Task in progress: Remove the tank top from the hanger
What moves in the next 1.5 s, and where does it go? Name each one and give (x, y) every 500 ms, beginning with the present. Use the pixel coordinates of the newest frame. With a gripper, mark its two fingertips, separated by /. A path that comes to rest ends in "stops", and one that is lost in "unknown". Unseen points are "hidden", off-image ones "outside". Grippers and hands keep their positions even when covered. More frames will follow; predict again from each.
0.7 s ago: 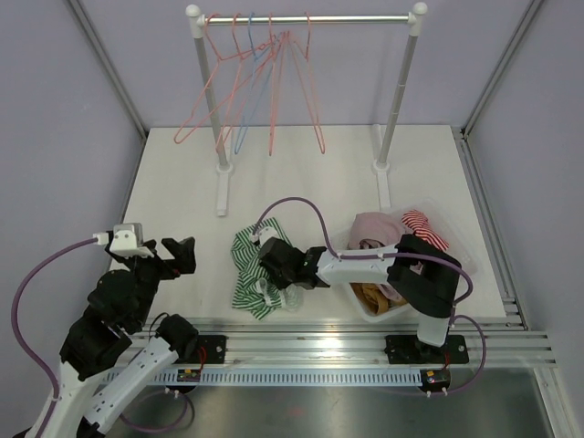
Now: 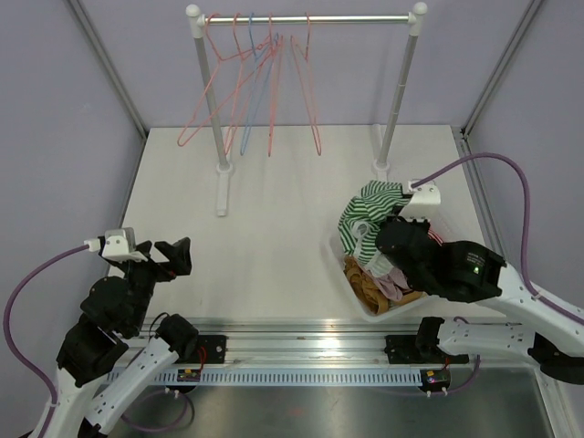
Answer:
green and white striped tank top: (375, 224) (382, 234) (370, 243) (363, 248)
white basket of clothes: (402, 260) (395, 258) (386, 257) (381, 255)
robot's left gripper: (151, 241)/(187, 238) (151, 241)/(186, 237) (149, 241)/(184, 237) (139, 239)/(176, 229)
robot's right gripper: (387, 224)/(389, 224) (383, 255)/(385, 255) (363, 252)/(386, 257) (379, 230)/(415, 239)

